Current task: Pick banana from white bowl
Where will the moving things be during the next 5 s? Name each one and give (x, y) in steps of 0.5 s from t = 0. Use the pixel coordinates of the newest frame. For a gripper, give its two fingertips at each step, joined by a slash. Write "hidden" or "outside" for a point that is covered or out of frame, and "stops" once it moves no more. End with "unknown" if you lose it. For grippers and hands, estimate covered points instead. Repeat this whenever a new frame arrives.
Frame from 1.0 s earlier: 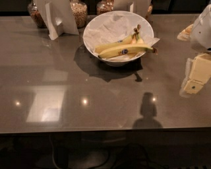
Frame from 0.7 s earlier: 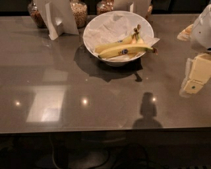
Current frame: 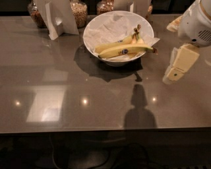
robot gripper: (167, 82)/(168, 28) (151, 70)/(157, 22) (143, 57)/(148, 23) (137, 44)/(139, 27) (133, 42)/(134, 31) (131, 46)/(132, 33) (130, 48)/(133, 31) (130, 51)/(133, 31) (130, 52)/(133, 34) (128, 57)/(129, 37) (126, 57)/(127, 39)

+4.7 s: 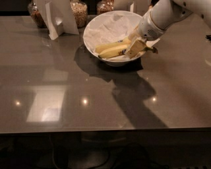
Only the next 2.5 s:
robot gripper: (128, 57)/(129, 38) (125, 57)/(126, 40) (124, 57)/(124, 41) (123, 56)/(123, 43) (125, 56)/(125, 44) (128, 54)/(128, 41)

